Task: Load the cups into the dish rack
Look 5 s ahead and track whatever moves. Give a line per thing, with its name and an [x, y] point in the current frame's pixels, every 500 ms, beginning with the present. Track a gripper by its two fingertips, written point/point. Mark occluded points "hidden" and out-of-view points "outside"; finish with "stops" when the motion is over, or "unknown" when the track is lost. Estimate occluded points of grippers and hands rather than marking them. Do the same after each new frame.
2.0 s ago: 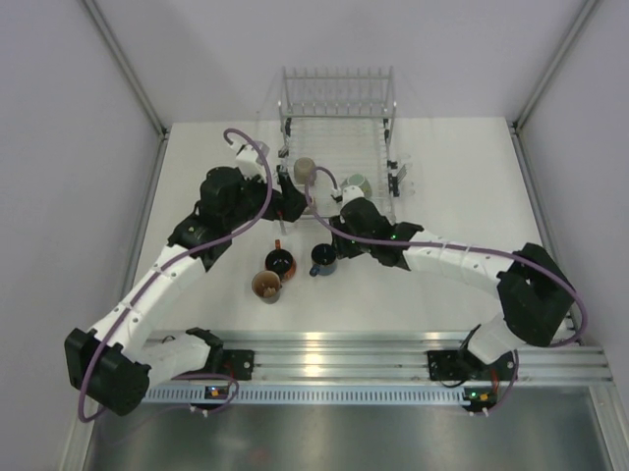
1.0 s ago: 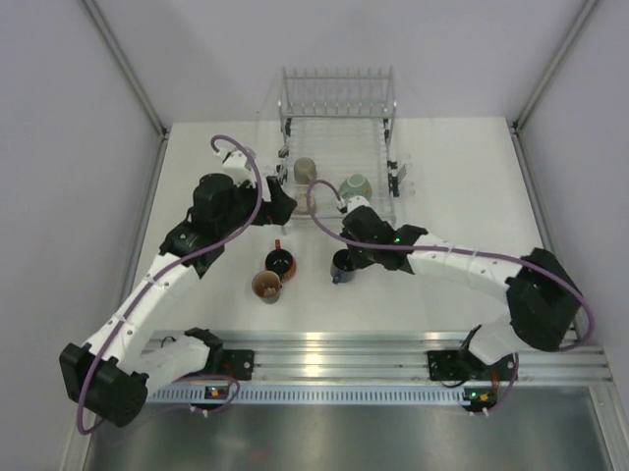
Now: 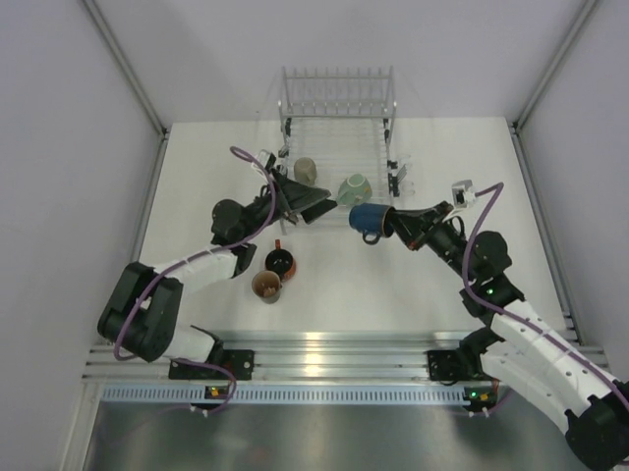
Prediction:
blue mug: [371, 221] [373, 217] [374, 216] [376, 216] [373, 205] [357, 162] [339, 156] [334, 142] [330, 155] [327, 167] [327, 173]
robot's left gripper: [335, 201]/[328, 191] [365, 208]/[357, 196] [380, 216]/[372, 204] [383, 216]/[377, 207] [380, 209]/[375, 200] [355, 158]/[357, 152] [323, 162]/[344, 160] [320, 134]/[343, 137] [317, 151]/[340, 155] [316, 160]/[338, 166] [317, 167]/[338, 174]
robot's right gripper: [386, 211]/[388, 210] [387, 205]/[389, 204] [386, 205]/[388, 204] [388, 204]/[389, 203] [393, 205]/[399, 200] [401, 207]/[410, 202] [408, 205]/[418, 201] [409, 203]/[420, 200] [414, 205]/[424, 203] stops

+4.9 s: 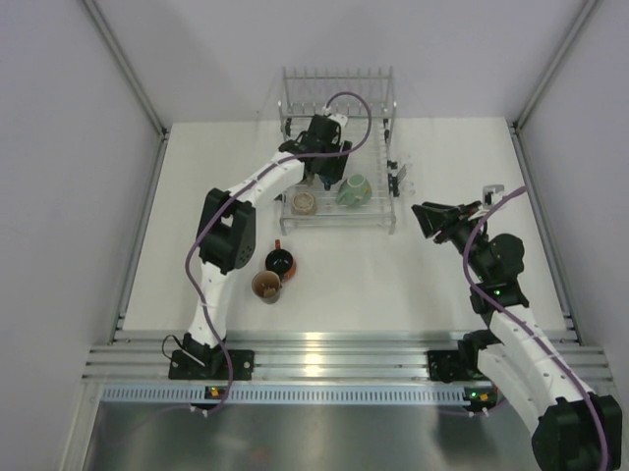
orange mug with black interior: [280, 263] [280, 263] [280, 263] [280, 263] [280, 263] [280, 263] [280, 263] [280, 263] [285, 263] [336, 229] [392, 197]
robot's left gripper: [317, 166]/[339, 173] [317, 168]/[338, 175] [316, 162]/[342, 170] [309, 150]/[337, 157] [273, 161]/[306, 162] [221, 196]/[251, 188] [210, 204]/[238, 193] [213, 205]/[241, 194] [213, 205]/[241, 194] [232, 195]/[256, 185] [297, 165]/[305, 159]
robot's right gripper: [415, 204]/[425, 202] [415, 204]/[425, 202] [415, 205]/[424, 202] [415, 205]/[425, 203] [372, 211]/[383, 207] [301, 233]/[312, 226] [287, 255]/[298, 248] [286, 260]/[296, 252] [296, 255]/[298, 255] [338, 244]/[340, 244] [412, 190]/[413, 189]

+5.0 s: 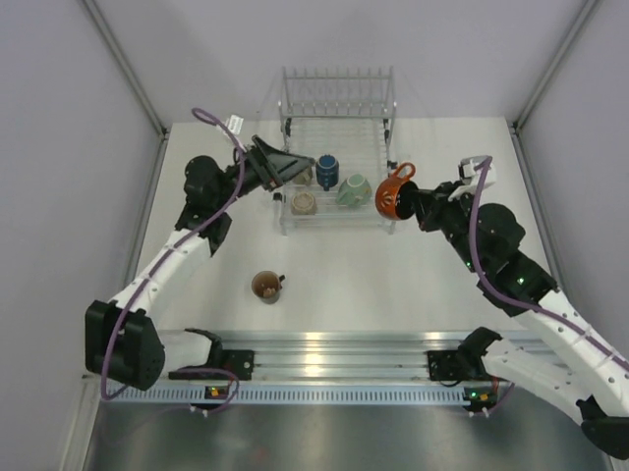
orange mug with black interior: [395, 195] [383, 208] [397, 210] [395, 211] [393, 208] [394, 206] [395, 205] [396, 203] stops
robot's left gripper: [306, 165]/[313, 159] [380, 181]/[372, 171] [384, 183]/[380, 174] [399, 194]/[397, 184] [400, 202]/[399, 193] [400, 203]/[398, 194] [403, 207]/[396, 196] [404, 207]/[396, 197] [408, 208]/[400, 198] stops
robot's right gripper: [412, 190]/[414, 190] [394, 204]/[396, 203] [412, 203]/[413, 203] [410, 203]/[411, 202] [410, 197]/[412, 197] [409, 196]/[411, 196] [410, 194]/[412, 193] [410, 190]/[411, 189] [411, 187]/[413, 186] stops

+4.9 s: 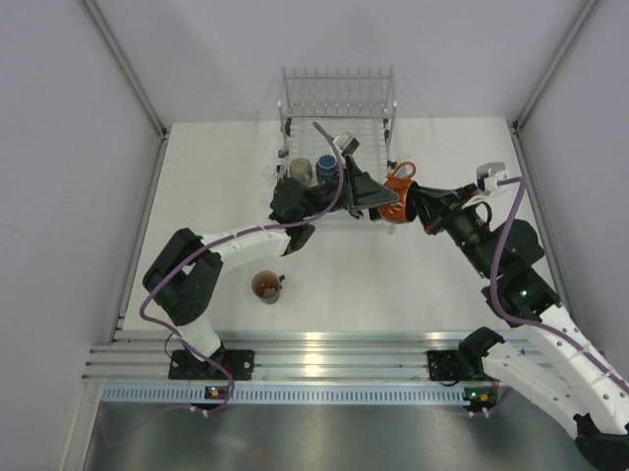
orange mug with black interior: [397, 198] [399, 202] [395, 199] [384, 181] [375, 166] [375, 182] [374, 190] [371, 198] stops
robot's left gripper: [410, 209]/[401, 199] [409, 212]/[402, 202] [401, 206]/[396, 196] [388, 190]/[384, 183] [369, 169]/[388, 169] [361, 186]/[387, 193] [360, 191]/[387, 200] [358, 196]/[383, 208] [351, 197]/[376, 212] stops
robot's right gripper: [411, 186]/[413, 185] [411, 191]/[419, 188] [431, 189]/[441, 188] [435, 189]/[444, 188] [435, 195]/[445, 194] [435, 196]/[445, 196] [437, 198]/[447, 197] stops

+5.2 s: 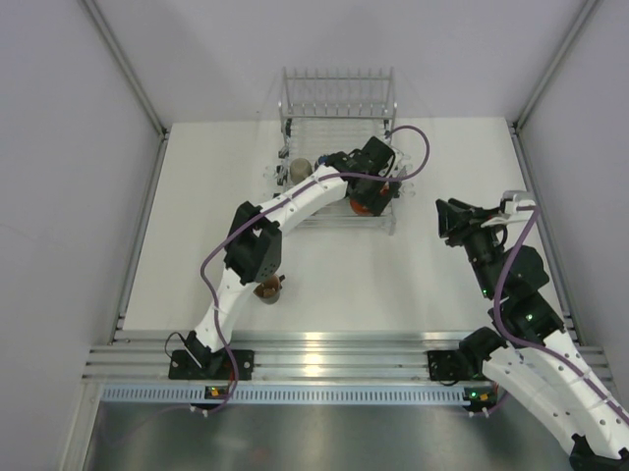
dark mug with brown interior: [267, 287] [267, 287] [267, 287] [267, 287] [267, 287] [267, 287] [267, 287] [267, 287] [269, 286] [290, 285] [352, 238]
robot's left gripper: [352, 196]/[376, 213] [352, 195]/[377, 213] [357, 193]/[383, 212] [350, 173]/[380, 191] [264, 174]/[297, 177] [215, 192]/[244, 184] [221, 193]/[247, 186] [224, 194]/[250, 187] [225, 195]/[250, 187] [225, 194]/[251, 186] [254, 175]/[267, 166]
robot's right gripper: [440, 199]/[450, 198] [441, 199]/[452, 198] [441, 199]/[453, 198] [436, 200]/[448, 200] [373, 216]/[383, 213] [284, 238]/[293, 231] [268, 265]/[276, 257] [268, 278]/[276, 270] [270, 285]/[276, 278] [289, 278]/[290, 277] [362, 222]/[364, 221]

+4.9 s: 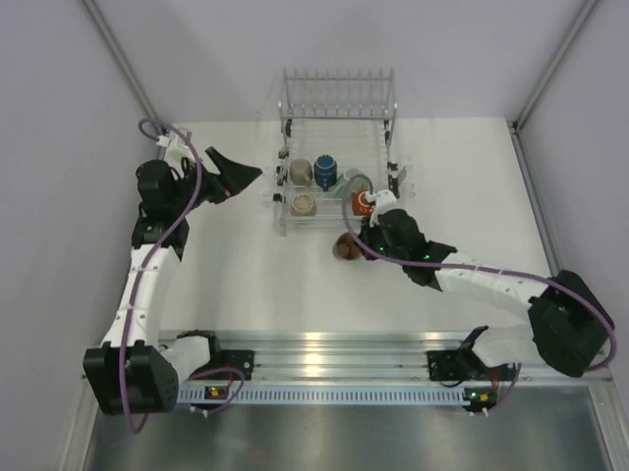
dark mug with brown interior: [348, 246] [370, 204] [373, 205] [372, 213] [383, 219] [391, 212] [392, 201] [387, 201] [380, 201] [374, 199] [374, 197]
robot's left gripper: [242, 179]/[259, 170] [318, 187]/[326, 199] [338, 188]/[348, 207] [346, 186]/[359, 201] [353, 183]/[361, 175] [367, 198]/[372, 178] [372, 203]/[376, 181] [380, 203]/[385, 178] [386, 200]/[392, 174] [385, 195]/[389, 176] [385, 191]/[389, 173]
robot's right gripper: [354, 242]/[356, 241] [382, 196]/[384, 196] [387, 197]/[388, 197] [378, 202]/[379, 201] [401, 208]/[402, 206] [407, 202]/[408, 201] [408, 189]/[409, 187] [404, 186]/[405, 184] [397, 191]/[399, 190] [386, 192]/[388, 190] [385, 190]/[387, 189]

